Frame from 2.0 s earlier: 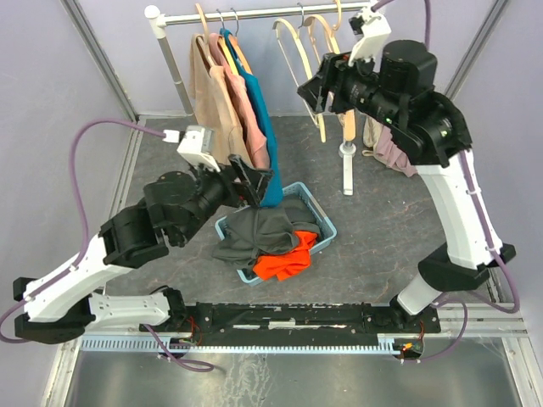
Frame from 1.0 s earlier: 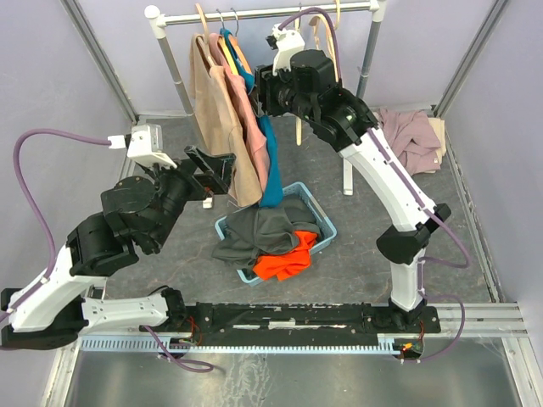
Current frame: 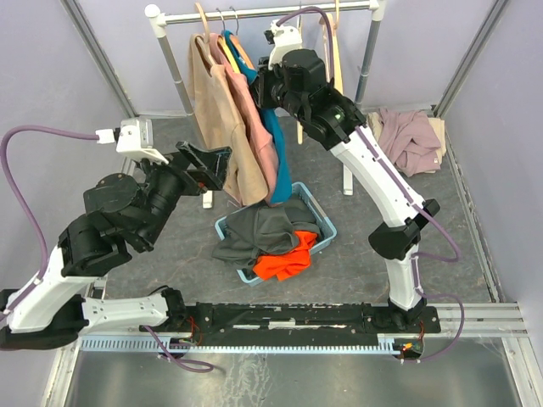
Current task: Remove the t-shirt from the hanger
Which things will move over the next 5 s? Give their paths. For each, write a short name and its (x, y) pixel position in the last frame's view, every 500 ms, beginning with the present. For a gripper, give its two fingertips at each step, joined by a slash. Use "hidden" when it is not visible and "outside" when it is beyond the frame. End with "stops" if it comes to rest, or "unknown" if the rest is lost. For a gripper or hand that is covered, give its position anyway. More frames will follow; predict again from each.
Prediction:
teal t-shirt: (265, 121) (275, 109) (294, 120) (322, 139) (353, 156) (349, 133) (369, 118) (388, 108) (378, 142) (368, 172) (365, 180)
orange hanger with wavy bar: (243, 61) (255, 48) (274, 58) (303, 76) (342, 87) (342, 57) (384, 38) (421, 23) (378, 57) (354, 96) (349, 104)
salmon pink t-shirt: (248, 116) (253, 128) (259, 131) (265, 136) (271, 148) (259, 144) (257, 143) stops
tan t-shirt: (226, 125) (221, 125) (226, 128) (235, 131) (228, 131) (214, 129) stops
light blue laundry basket: (276, 233) (276, 233) (277, 236) (280, 240) (287, 246) stops
robot's left gripper: (197, 151)/(230, 148) (209, 147)/(243, 145) (211, 124)/(249, 121) (239, 99)/(281, 98) (268, 81)/(309, 83) (266, 83)/(307, 86) (258, 87)/(299, 90) (257, 85)/(297, 86) (266, 66)/(307, 71) (270, 62)/(312, 71) (282, 66)/(322, 77)
robot's right gripper: (253, 86)/(257, 85) (265, 66)/(269, 65) (283, 79)/(287, 78) (325, 108)/(329, 106) (374, 132)/(378, 129) (373, 102)/(377, 100) (404, 75)/(409, 73) (442, 63)/(447, 61) (405, 115)/(409, 112) (384, 150)/(387, 147) (379, 153)/(383, 150)

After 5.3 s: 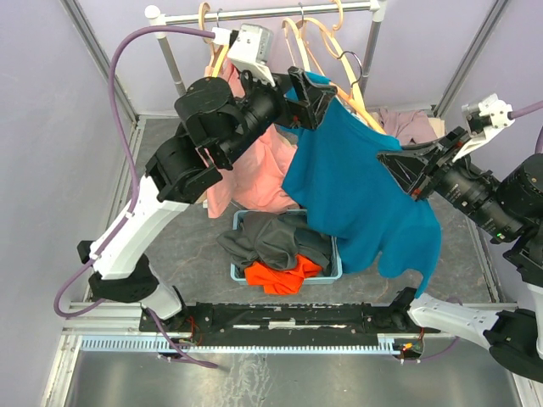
teal t-shirt: (363, 185) (362, 182) (360, 181) (358, 184) (358, 178) (357, 174) (355, 177) (354, 183) (353, 188) (352, 186) (348, 183)
orange hanger with wavy bar: (346, 110) (347, 106) (345, 105) (343, 108) (346, 105) (345, 100) (341, 103) (337, 110) (331, 115) (329, 111) (324, 108)
robot's left gripper: (298, 79)/(335, 88) (305, 95)/(338, 101) (309, 92)/(344, 100) (336, 103)/(336, 103) (334, 106)/(334, 106) (346, 118)/(346, 118) (320, 106)/(342, 119) (314, 74)/(342, 92) (334, 80)/(359, 98) (343, 84)/(344, 84) (336, 79)/(336, 79)
robot's right gripper: (377, 150)/(381, 148) (377, 147)/(381, 144) (372, 146)/(376, 144) (365, 153)/(369, 150) (374, 145)/(378, 143) (367, 136)/(371, 135) (368, 134)/(372, 133) (363, 140)/(367, 138) (357, 147)/(361, 145) (359, 145)/(363, 143) (361, 143)/(380, 134)

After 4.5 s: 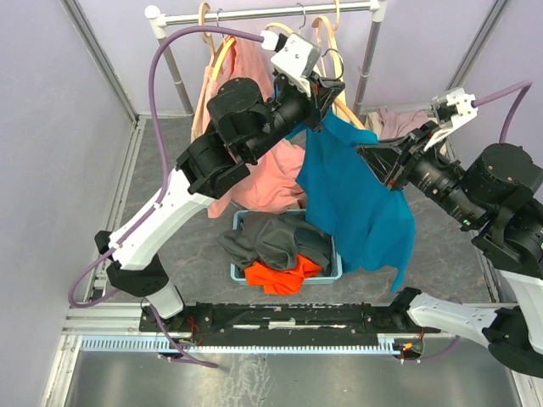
teal t-shirt: (352, 186) (348, 183) (345, 174) (342, 169) (339, 165) (336, 164) (333, 164) (327, 166) (317, 172) (311, 182) (311, 192)
orange hanger with wavy bar: (328, 111) (323, 108) (316, 99) (314, 96) (313, 94) (312, 96) (312, 97) (317, 101) (318, 108) (320, 121) (332, 145)
robot's left gripper: (343, 84)/(343, 84) (336, 79)/(336, 79) (325, 67)/(325, 67) (315, 60)/(315, 60) (306, 51)/(306, 51) (304, 54)/(304, 54) (306, 56)/(306, 56) (299, 55)/(299, 55) (301, 48)/(301, 48) (311, 72)/(311, 72) (327, 100)/(327, 100)
robot's right gripper: (359, 144)/(363, 143) (363, 144)/(382, 134) (389, 179)/(408, 170) (398, 190)/(401, 189) (404, 199)/(404, 199) (396, 187)/(411, 182) (394, 174)/(397, 173) (390, 193)/(390, 193) (386, 199)/(389, 198) (430, 170)/(445, 167) (369, 150)/(385, 142)

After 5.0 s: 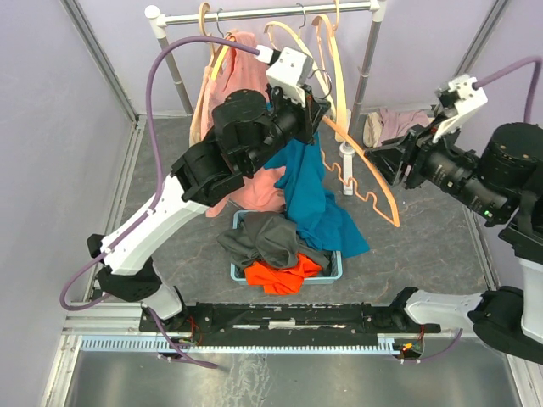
teal t-shirt: (311, 193) (316, 199) (316, 199) (316, 198) (316, 194) (317, 191) (317, 192) (317, 193) (317, 181) (305, 163) (287, 144)
orange hanger with wavy bar: (333, 148) (343, 163) (344, 161) (348, 165) (352, 167) (355, 164) (358, 164) (370, 168) (398, 169) (427, 148) (429, 142)
robot's left gripper: (329, 103)/(329, 103) (342, 120)/(342, 120) (341, 118)/(341, 118) (342, 121)/(345, 121) (310, 119)/(336, 129) (313, 138)/(339, 153) (324, 140)/(336, 147) (319, 135)/(319, 135) (289, 93)/(289, 93) (280, 70)/(280, 70) (268, 29)/(268, 29)
robot's right gripper: (366, 151)/(382, 143) (354, 155)/(371, 147) (350, 160)/(360, 155) (354, 161)/(358, 159) (360, 163)/(364, 161) (362, 157)/(366, 155) (364, 157)/(367, 155) (369, 157)/(373, 156) (412, 167)/(415, 165) (452, 153)/(456, 151) (451, 145)/(455, 144)

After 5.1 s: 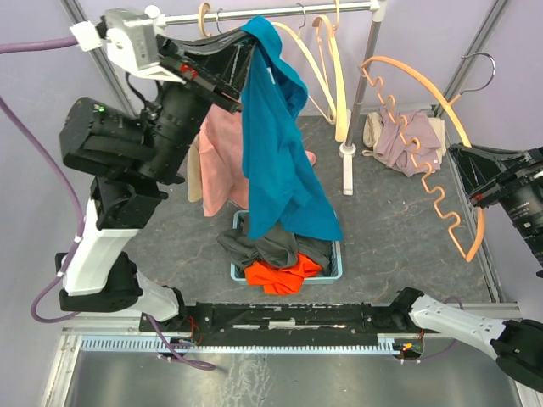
teal t-shirt: (283, 140) (267, 160) (289, 201) (286, 231) (288, 245) (291, 250) (299, 253) (296, 252) stops
orange hanger with wavy bar: (429, 141) (420, 139) (416, 142) (409, 144) (407, 144) (406, 144) (406, 144) (402, 142) (391, 126) (365, 101) (359, 74)
robot's left gripper: (258, 26)/(258, 26) (262, 51)/(262, 51) (302, 144)/(302, 144) (282, 191)/(282, 191) (275, 220)/(275, 220) (280, 242)/(280, 242) (287, 255)/(287, 255) (287, 222)/(302, 231) (276, 175)/(302, 185) (254, 139)/(291, 150) (223, 127)/(262, 133)
robot's right gripper: (448, 142)/(453, 141) (438, 138)/(442, 137) (432, 140)/(436, 139) (422, 141)/(427, 140) (420, 140)/(424, 139) (421, 141)/(425, 139) (420, 140)/(425, 139) (412, 136)/(416, 136) (398, 118)/(403, 117) (362, 89)/(367, 88) (360, 55)/(364, 54)

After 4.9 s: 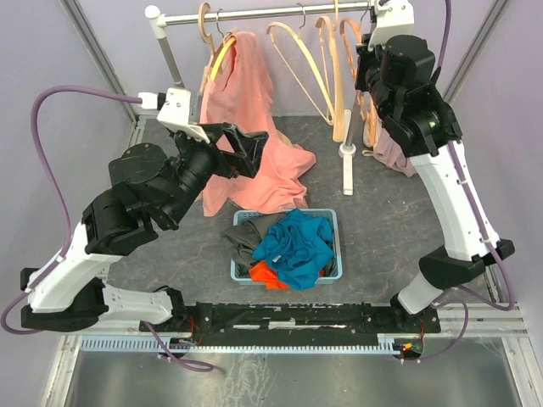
salmon pink t-shirt: (249, 136) (249, 136) (249, 136) (249, 136) (249, 136) (249, 136) (249, 134) (249, 132) (254, 132) (262, 133) (263, 134)
robot's left gripper: (226, 125)/(265, 132) (201, 121)/(241, 122) (179, 106)/(224, 101) (166, 106)/(212, 99) (160, 122)/(203, 113) (136, 134)/(175, 120) (136, 136)/(173, 122) (132, 135)/(168, 120) (132, 136)/(168, 121) (136, 137)/(173, 122) (136, 136)/(173, 121)
robot's right gripper: (362, 59)/(366, 58) (358, 54)/(362, 53) (349, 64)/(369, 62) (368, 47)/(391, 45) (288, 76)/(309, 69) (209, 108)/(229, 101) (195, 101)/(212, 96) (200, 102)/(218, 99) (214, 105)/(231, 103) (234, 102)/(255, 100) (234, 100)/(255, 99)

